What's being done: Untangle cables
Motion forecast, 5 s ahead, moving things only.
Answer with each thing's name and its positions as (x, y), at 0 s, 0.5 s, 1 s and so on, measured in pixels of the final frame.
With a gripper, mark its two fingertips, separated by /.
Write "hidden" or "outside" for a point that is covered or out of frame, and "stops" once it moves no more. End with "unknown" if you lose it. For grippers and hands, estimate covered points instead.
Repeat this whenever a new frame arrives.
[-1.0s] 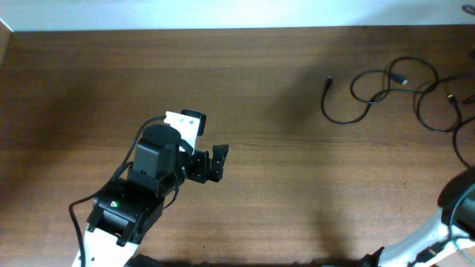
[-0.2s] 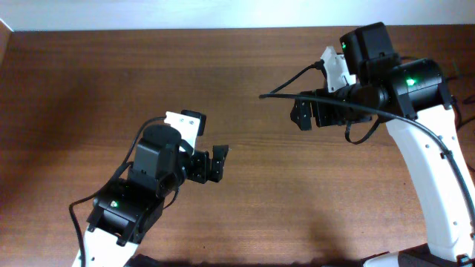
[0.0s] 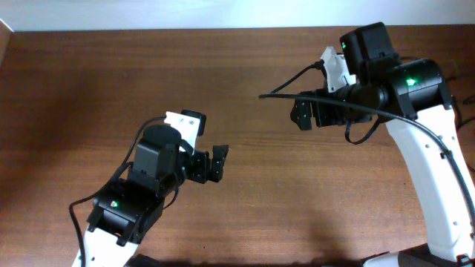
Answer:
robot's left gripper: (189, 139)/(227, 148) (189, 139)/(227, 148) (182, 156)/(220, 167) (196, 173)/(227, 189) (155, 161)/(192, 168) (140, 160)/(180, 165) (140, 160)/(180, 165) (136, 160)/(176, 164) stops
robot's right gripper: (292, 117)/(331, 112) (292, 117)/(331, 112) (292, 117)/(331, 112) (293, 117)/(332, 112) (293, 117)/(332, 112) (293, 117)/(332, 112) (293, 117)/(332, 112) (293, 117)/(332, 112) (304, 106)/(345, 100) (315, 106)/(358, 99) (329, 144)/(369, 135)

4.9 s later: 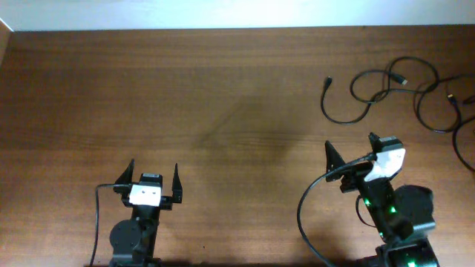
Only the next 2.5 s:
robot's right gripper: (328, 142)/(368, 134) (325, 161)/(363, 152) (321, 168)/(359, 157) (328, 165)/(367, 157) stops

